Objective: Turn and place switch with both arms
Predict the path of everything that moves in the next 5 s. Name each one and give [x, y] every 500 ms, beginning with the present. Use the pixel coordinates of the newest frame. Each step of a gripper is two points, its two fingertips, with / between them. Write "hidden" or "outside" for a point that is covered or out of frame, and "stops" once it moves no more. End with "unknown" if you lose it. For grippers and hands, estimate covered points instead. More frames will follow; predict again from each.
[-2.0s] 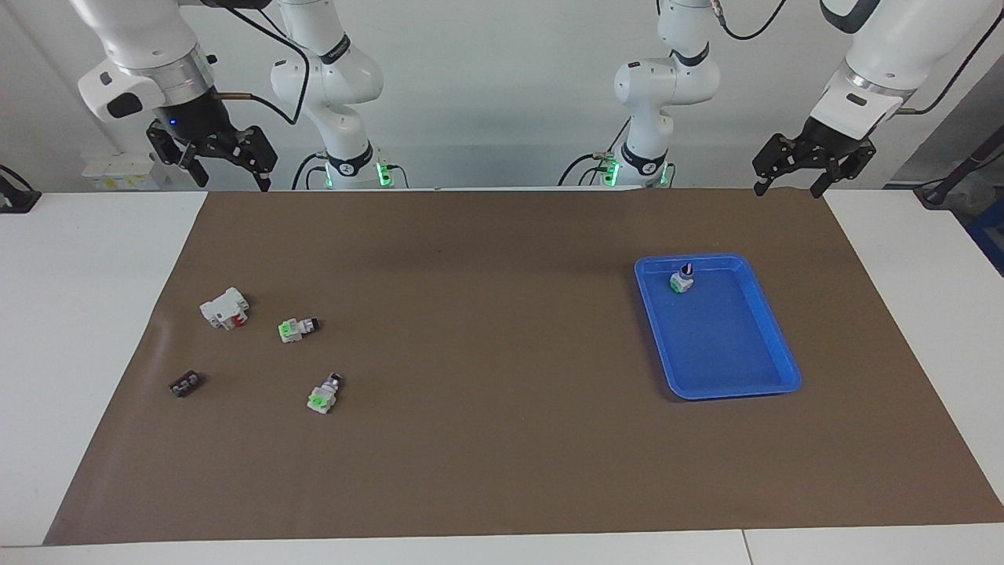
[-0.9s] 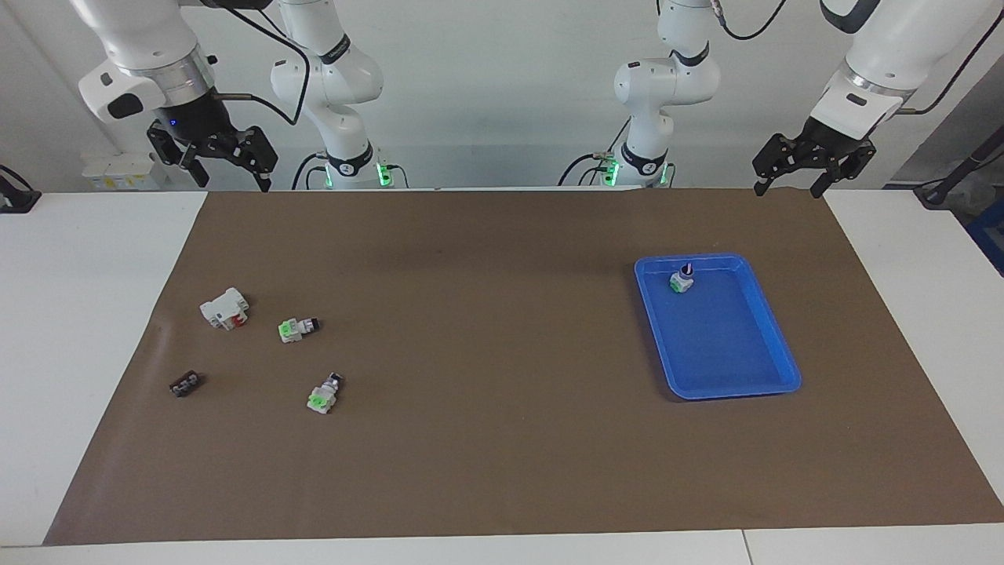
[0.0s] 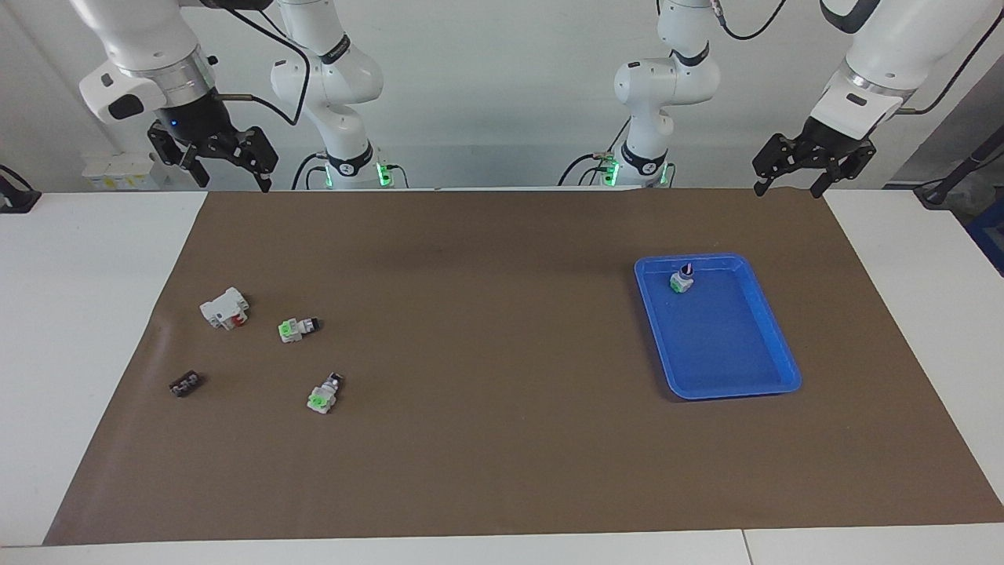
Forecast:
white and green switch with black knob: [296, 328] [296, 328] [296, 328] [296, 328] [296, 328] [296, 328] [297, 328] [298, 326] [298, 322] [330, 299] [376, 275]
robot's right gripper: [208, 183]/[266, 187] [207, 183]/[265, 188] [209, 185]/[267, 189] [237, 236]/[292, 239] [270, 274]/[306, 296] [272, 291]/[286, 322] [290, 309]/[299, 340] [293, 310]/[301, 339] [297, 319]/[302, 333] [323, 302]/[330, 315] [409, 262]/[414, 278]

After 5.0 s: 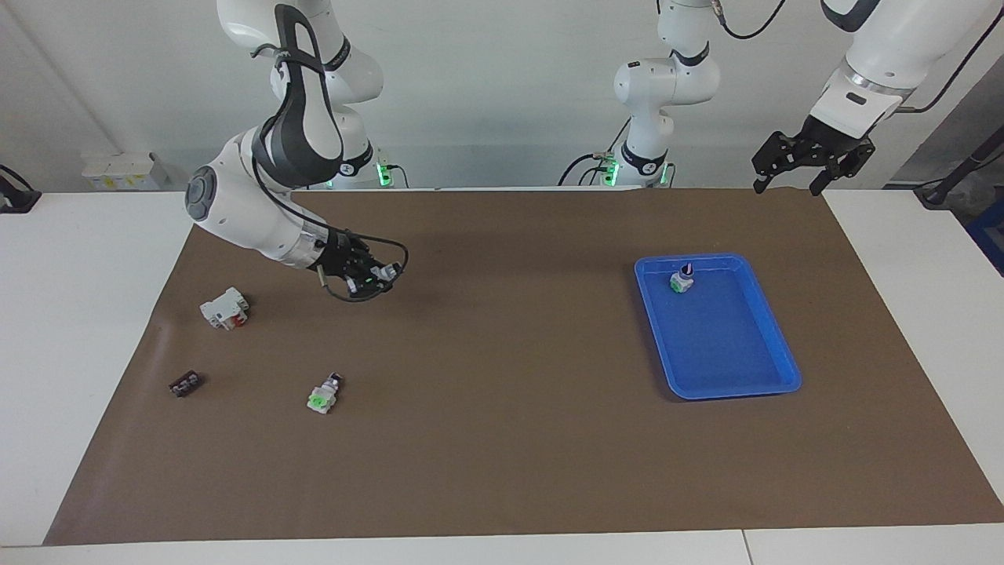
white and green switch with black knob: [381, 273] [452, 243] [522, 214] [546, 209] stops
robot's left gripper: [744, 186]/[794, 190] [664, 177]/[695, 180] [598, 186]/[613, 185] [576, 202]/[589, 199] [568, 206]/[581, 202] [564, 207]/[575, 203] [564, 207]/[571, 205] [560, 210]/[567, 207] [562, 209]/[564, 208] [562, 205]/[565, 204] [563, 203]/[564, 200]
robot's right gripper: [416, 259]/[421, 275] [479, 223]/[483, 242] [532, 212]/[533, 231] [551, 207]/[553, 226] stops

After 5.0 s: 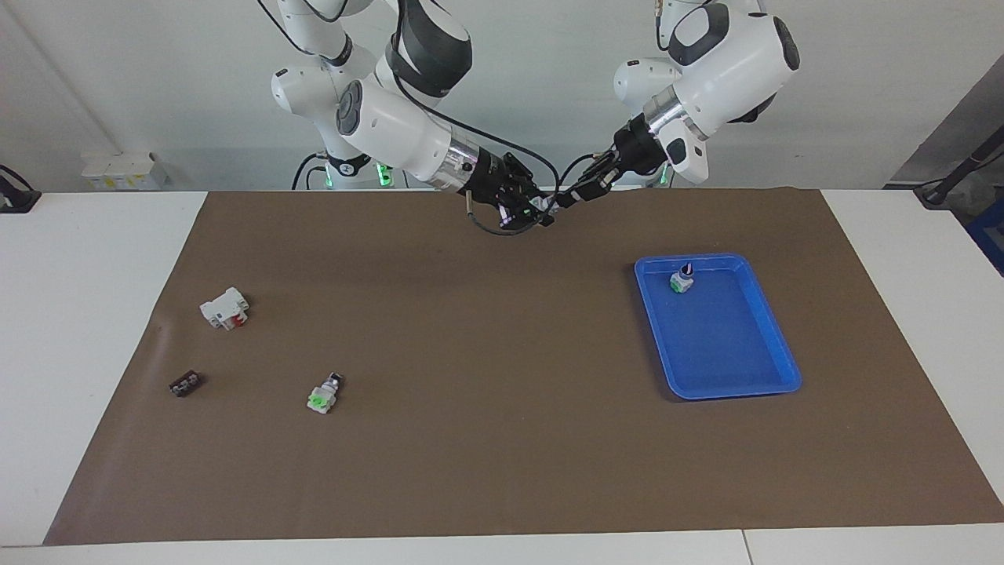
white and green switch with black knob: [546, 202] [545, 203] [543, 206] [541, 209] [541, 212] [541, 213] [541, 213] [541, 215] [541, 218] [541, 224] [563, 239]
robot's left gripper: [563, 203]/[564, 200] [562, 204]/[562, 201] [562, 206]/[561, 201] [563, 208]/[560, 203] [563, 210]/[560, 205] [563, 211]/[560, 207] [562, 212]/[559, 207] [561, 212]/[558, 207] [560, 213]/[557, 208] [561, 215]/[558, 211] [582, 229]/[579, 225]
robot's right gripper: [549, 203]/[551, 221] [548, 204]/[549, 223] [547, 206]/[549, 224] [547, 209]/[549, 227] [547, 211]/[548, 229] [548, 213]/[549, 231] [547, 213]/[548, 232] [546, 214]/[547, 232] [546, 194]/[549, 236] [541, 190]/[546, 231] [522, 177]/[532, 212]

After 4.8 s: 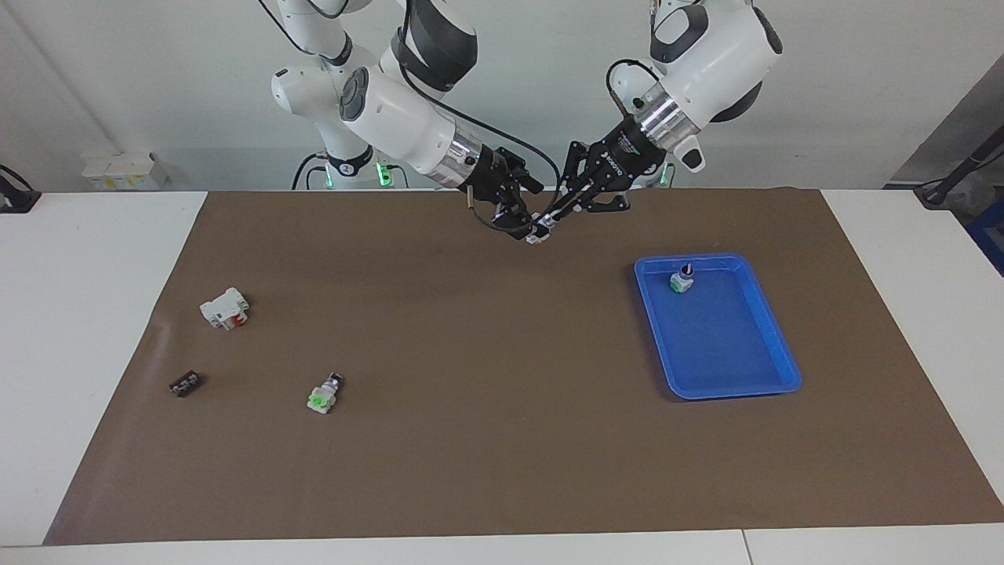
white and green switch with black knob: [541, 229] [587, 249] [634, 263] [681, 278] [706, 294] [719, 302] stops
robot's left gripper: [566, 222]/[563, 217] [614, 241]/[611, 237] [668, 256]/[666, 253] [702, 270]/[702, 267] [716, 283]/[718, 281] [733, 294]/[735, 292] [730, 297]/[747, 290] [736, 277]/[778, 276] [755, 218]/[810, 219] [756, 209]/[815, 212] [749, 195]/[807, 198]
robot's right gripper: [535, 183]/[541, 222] [496, 180]/[517, 205] [421, 213]/[459, 225] [300, 230]/[348, 235] [227, 206]/[282, 213] [233, 202]/[289, 209] [217, 204]/[273, 213] stops

